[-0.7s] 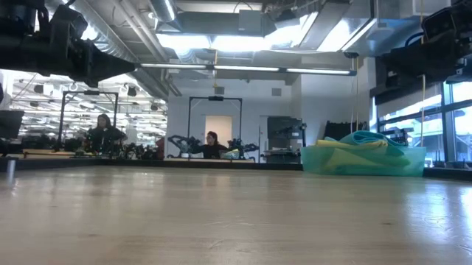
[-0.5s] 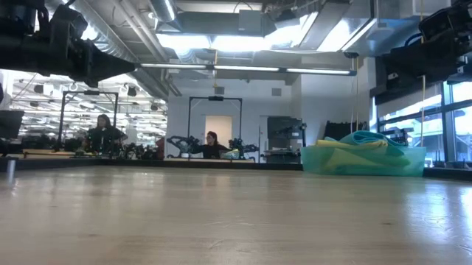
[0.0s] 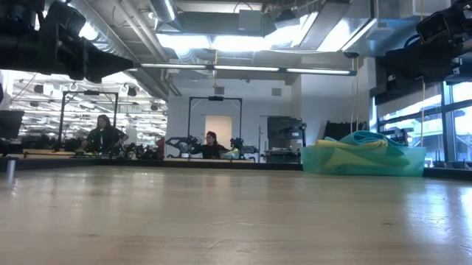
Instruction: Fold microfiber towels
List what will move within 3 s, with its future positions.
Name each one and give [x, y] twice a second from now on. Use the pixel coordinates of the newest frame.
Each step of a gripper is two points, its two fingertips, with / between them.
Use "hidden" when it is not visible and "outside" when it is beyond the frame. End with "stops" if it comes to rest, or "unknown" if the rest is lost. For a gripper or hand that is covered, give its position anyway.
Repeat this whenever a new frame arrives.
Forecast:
robot's right gripper: [385, 56]/[378, 60] [385, 49]/[377, 56] [372, 68]/[371, 69] stops

